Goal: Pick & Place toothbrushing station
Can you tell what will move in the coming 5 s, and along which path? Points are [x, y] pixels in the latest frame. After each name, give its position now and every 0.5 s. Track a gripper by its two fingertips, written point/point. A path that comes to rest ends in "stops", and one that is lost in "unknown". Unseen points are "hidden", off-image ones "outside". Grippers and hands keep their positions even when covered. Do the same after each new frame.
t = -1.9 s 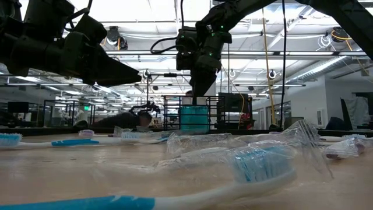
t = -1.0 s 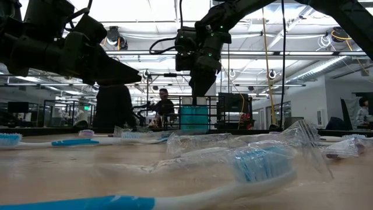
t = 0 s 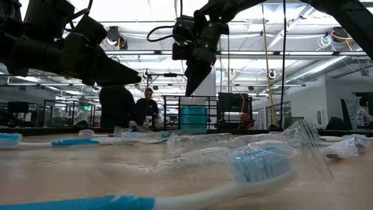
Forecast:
purple and white toothbrush: [308, 138] [308, 138] [308, 138] [308, 138] [308, 138] [309, 138] [314, 137] [306, 137] [279, 112] [254, 95] [231, 82]
robot's left gripper: [142, 79]/[139, 75] [142, 80]/[139, 77] [140, 86]/[137, 83] stops
robot's right gripper: [189, 99]/[188, 100] [193, 79]/[192, 80] [260, 64]/[257, 68] [284, 126]/[280, 125] [278, 131]/[275, 131] [281, 142]/[277, 141] [274, 145]/[273, 144] [265, 139]/[265, 139] [249, 93]/[249, 93] [231, 59]/[231, 59] [218, 21]/[218, 21]

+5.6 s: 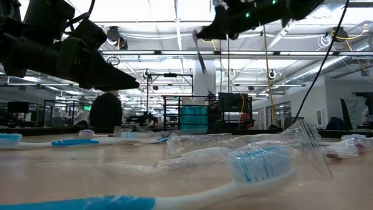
purple and white toothbrush: [203, 65] [208, 78] [213, 88] [212, 96] [211, 98] [210, 99] stops
robot's right gripper: [198, 39]/[198, 39] [204, 55]/[204, 55] [213, 63]/[213, 63] [210, 73]/[210, 73] [210, 74]/[210, 74] [210, 77]/[210, 77] [210, 81]/[210, 81] [211, 80]/[213, 82] [254, 82]/[253, 85] [345, 107]/[335, 108] outside/[369, 147]

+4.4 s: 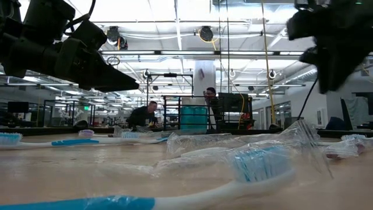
plastic-wrapped purple toothbrush: [346, 148] [346, 147] [341, 145] [282, 143] [227, 143] [225, 143] [225, 143] [225, 143] [226, 142] [224, 140] [213, 101]
plastic-wrapped white toothbrush: [199, 143] [199, 143] [199, 143] [188, 144] [175, 144] [174, 144] [174, 144] [174, 144] [174, 144] [172, 144] [162, 145]
robot's left gripper: [140, 86]/[136, 83] [140, 85]/[136, 82] [139, 85]/[135, 81] [139, 85]/[136, 80] [142, 78]/[139, 72] [181, 79]/[180, 76] [213, 127]/[217, 133] [208, 141]/[212, 145] [215, 149]/[220, 154] [210, 153]/[211, 154] [192, 109]/[193, 109]
robot's right gripper: [333, 100]/[325, 102] outside/[361, 138] outside/[355, 150] [280, 162]/[271, 154] [246, 122]/[241, 115] [300, 97]/[294, 91] [328, 104]/[320, 97] [333, 107]/[324, 99] [330, 105]/[322, 98] [329, 105]/[322, 98] [328, 107]/[321, 101]

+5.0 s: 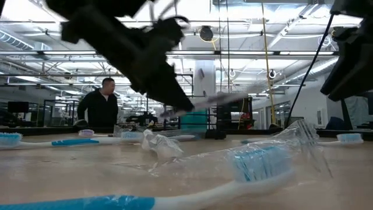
plastic-wrapped purple toothbrush: [213, 101] [176, 46] [173, 28] [173, 27] [173, 27] [174, 28] [181, 32] [197, 37] [208, 45] [212, 58] [211, 71]
robot's left gripper: [192, 109]/[193, 109] [163, 61]/[163, 60] [160, 49]/[160, 48] [162, 49]/[162, 48] [161, 49]/[161, 48] [161, 50]/[162, 50] [152, 53]/[152, 50] [121, 60]/[118, 56] [120, 62]/[116, 58] stops
robot's right gripper: [328, 107]/[321, 101] [276, 58]/[278, 57] [239, 6]/[234, 15] [185, 3]/[184, 13] outside outside outside [199, 9]/[199, 9] [202, 24]/[202, 24] [205, 35]/[205, 35] [204, 48]/[204, 48]

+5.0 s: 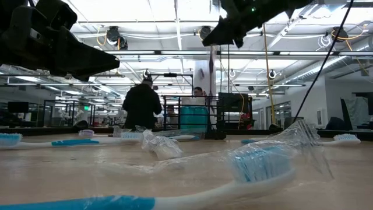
plastic-wrapped purple toothbrush: [211, 71] [211, 85] [211, 95] [210, 98] stops
robot's left gripper: [120, 63]/[116, 59] [120, 63]/[117, 59] [121, 63]/[117, 59] [120, 63]/[117, 60] [120, 64]/[117, 60] [120, 64]/[117, 60] [120, 65]/[117, 62] [125, 67]/[122, 61] [130, 90]/[131, 91] [98, 104]/[99, 107] [86, 125]/[88, 127]
robot's right gripper: [204, 48]/[204, 48] [207, 58]/[207, 59] [199, 77]/[200, 77] [199, 79]/[199, 79] [196, 75]/[198, 77] [193, 69]/[197, 74] [193, 54]/[197, 58] [216, 50]/[217, 57] [237, 57]/[235, 62] [248, 62]/[243, 65] [248, 62]/[243, 65]

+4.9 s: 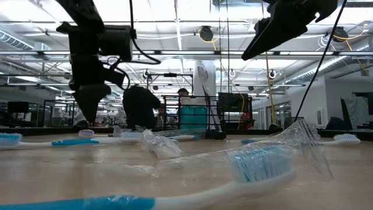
purple and white toothbrush: [107, 136] [107, 136] [107, 135] [108, 128] [108, 122] [145, 115] [189, 131] [199, 137] [197, 138] [193, 140] [182, 144]
plastic-wrapped white toothbrush: [162, 145] [162, 145] [162, 145] [161, 145] [161, 145] [161, 145] [170, 144] [174, 145] [175, 145] [175, 145] [171, 145]
robot's left gripper: [87, 121]/[89, 124] [87, 138]/[88, 141] [84, 141]/[85, 143] [74, 136]/[74, 136] [74, 128]/[74, 128] [102, 118]/[101, 118] [148, 144]/[148, 145] [163, 126]/[160, 131] [163, 101]/[159, 107] [147, 89]/[146, 97] [127, 76]/[129, 83]
robot's right gripper: [248, 62]/[243, 65] [249, 60]/[243, 63] [249, 48]/[244, 53] [249, 45]/[245, 52] [261, 40]/[252, 50] [260, 40]/[252, 51] [275, 62]/[268, 70] [285, 90]/[277, 95] [280, 95]/[276, 97] [264, 152]/[264, 152] [259, 123]/[259, 123]

